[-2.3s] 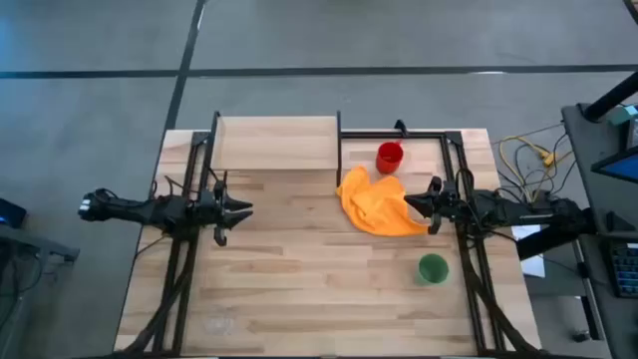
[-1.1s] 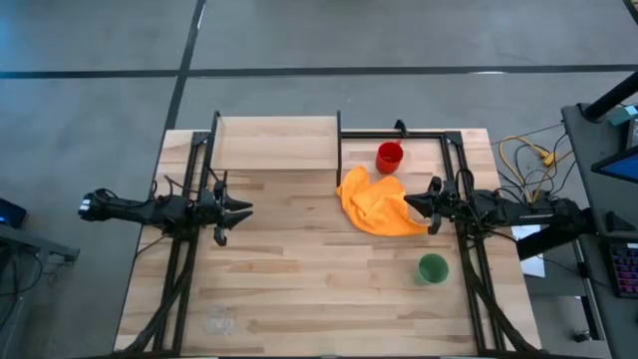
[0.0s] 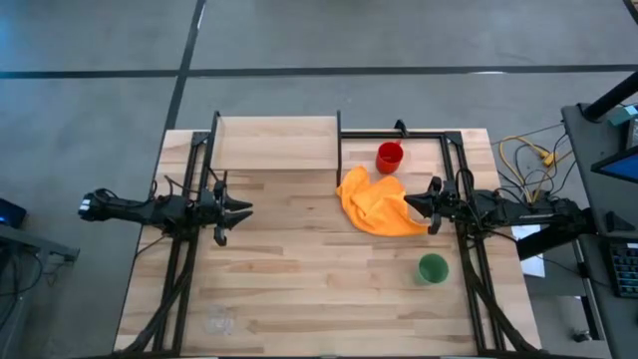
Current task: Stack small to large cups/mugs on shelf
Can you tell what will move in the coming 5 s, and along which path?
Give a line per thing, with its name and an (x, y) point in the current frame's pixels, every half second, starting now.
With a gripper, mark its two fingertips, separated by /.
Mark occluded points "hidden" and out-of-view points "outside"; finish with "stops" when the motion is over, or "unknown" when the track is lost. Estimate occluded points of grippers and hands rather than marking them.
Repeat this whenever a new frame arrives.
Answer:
robot's left gripper: (254, 209)/(254, 215) (254, 209)/(254, 215) (254, 206)/(254, 211) (252, 200)/(252, 205) (236, 168)/(236, 172) (250, 156)/(251, 160) (248, 151)/(249, 155) (240, 147)/(241, 151) (237, 145)/(238, 150) (239, 147)/(240, 151) (243, 151)/(245, 156)
robot's right gripper: (403, 197)/(403, 197) (403, 197)/(403, 197) (403, 197)/(403, 197) (404, 195)/(404, 195) (428, 184)/(428, 184) (437, 167)/(437, 167) (407, 164)/(407, 164) (414, 167)/(414, 167) (426, 218)/(428, 213) (433, 247)/(435, 243) (431, 258)/(433, 254)

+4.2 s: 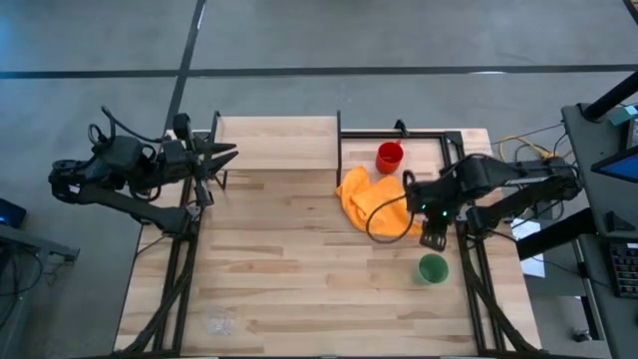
green plastic cup: (432, 269) (432, 269) (432, 269) (428, 270) (400, 250) (349, 194) (323, 149) (321, 139) (321, 135) (322, 135) (326, 135)
robot's left gripper: (238, 146)/(239, 151) (240, 148)/(242, 153) (243, 151)/(245, 155) (243, 150)/(244, 155) (242, 150)/(243, 154) (250, 149)/(251, 153) (264, 135)/(267, 138) (288, 135)/(290, 137) (301, 129)/(304, 131) (301, 124)/(303, 125) (312, 129)/(315, 130)
robot's right gripper: (426, 236)/(427, 231) (433, 253)/(435, 249) (427, 256)/(429, 251) (425, 256)/(426, 253) (412, 245)/(412, 245) (357, 174)/(357, 174) (331, 139)/(331, 139) (338, 125)/(338, 125) stops

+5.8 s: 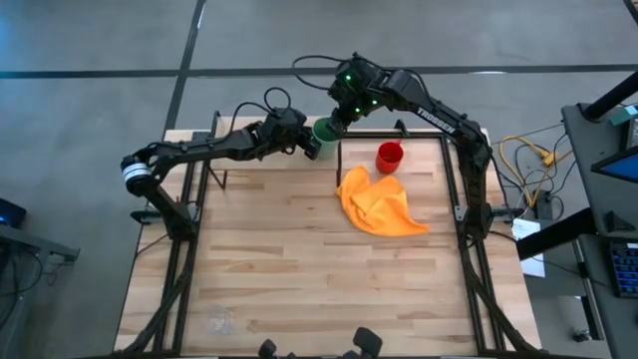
robot's left gripper: (311, 127)/(313, 129) (309, 126)/(311, 127) (306, 127)/(308, 129) (301, 119)/(303, 121) (299, 118)/(301, 119) (300, 121)/(302, 122) (299, 124)/(301, 125) (299, 124)/(301, 125) (299, 130)/(301, 131) stops
robot's right gripper: (326, 123)/(328, 121) (322, 119)/(324, 116) (319, 122)/(322, 119) (321, 117)/(323, 114) (323, 122)/(325, 119) (323, 124)/(323, 124) (321, 123)/(323, 121) (319, 121)/(322, 117) (318, 118)/(321, 114) (313, 132)/(314, 130) (313, 130)/(314, 128)

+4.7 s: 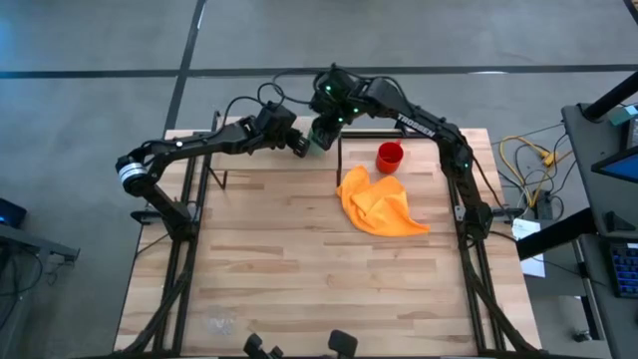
red mug: (389, 157) (389, 157) (389, 157) (389, 157) (389, 157) (389, 157) (389, 157) (389, 157) (392, 158) (388, 163) (361, 176)
robot's left gripper: (299, 131)/(301, 132) (293, 131)/(295, 133) (273, 116)/(275, 117) (256, 114)/(258, 116) (246, 113)/(248, 115) (249, 115)/(251, 117) (249, 115)/(251, 117) (249, 116)/(251, 117) (249, 116)/(251, 117) (250, 116)/(252, 118) (261, 121)/(263, 123)
robot's right gripper: (312, 131)/(313, 129) (313, 130)/(314, 128) (320, 123)/(321, 121) (373, 129)/(374, 126) (391, 149)/(395, 141) (391, 164)/(395, 156) (394, 165)/(395, 157) (389, 164)/(390, 156) (391, 166)/(392, 161) (397, 167)/(397, 167) (367, 176)/(367, 176)

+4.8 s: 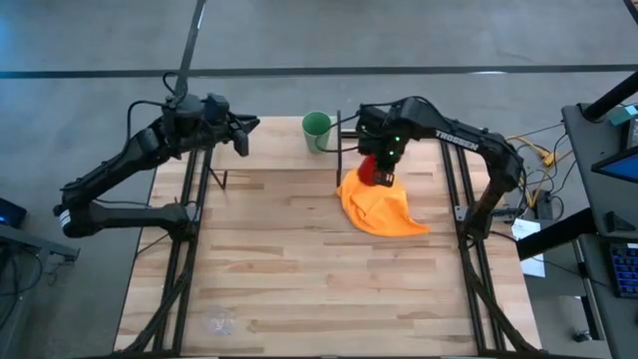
red mug: (373, 169) (343, 188) (301, 186) (279, 151) (265, 150) (273, 143) (279, 149) (276, 155) (278, 213) (288, 276) (296, 297)
robot's left gripper: (257, 118)/(259, 120) (264, 122)/(266, 124) (259, 120)/(261, 122) (244, 133)/(246, 134) (248, 136)/(250, 138) (254, 141)/(257, 142) (249, 135)/(251, 136) (249, 135)/(251, 136) (251, 138)/(254, 139) (255, 152)/(257, 154) (262, 180)/(263, 182)
robot's right gripper: (378, 171)/(378, 171) (355, 191)/(355, 191) (315, 191)/(315, 191) (288, 157)/(288, 157) (272, 158)/(272, 158) (273, 139)/(273, 139) (275, 142)/(275, 142) (271, 141)/(271, 141) (273, 145)/(273, 145) (288, 202)/(288, 202) (303, 233)/(303, 233)

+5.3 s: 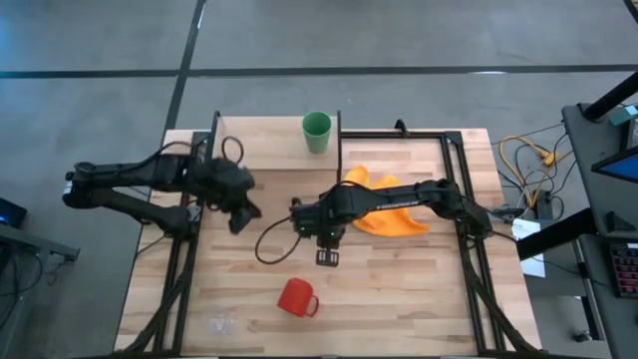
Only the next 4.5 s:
red mug: (297, 298) (297, 298) (297, 298) (300, 297) (302, 296) (304, 294) (311, 290) (318, 287) stops
robot's left gripper: (260, 215)/(261, 217) (259, 264)/(260, 267) (281, 310)/(282, 313) (282, 311)/(283, 314) (287, 303)/(288, 306) (289, 308)/(290, 311) (291, 307)/(292, 311) (294, 300)/(295, 303) (299, 292)/(301, 295) (302, 288)/(304, 291)
robot's right gripper: (323, 242)/(324, 239) (323, 249)/(324, 245) (336, 258)/(336, 251) (337, 261)/(335, 253) (337, 258)/(336, 251) (332, 262)/(330, 255) (326, 260)/(325, 253) (331, 268)/(331, 261) (335, 279)/(335, 272) (328, 289)/(328, 282)

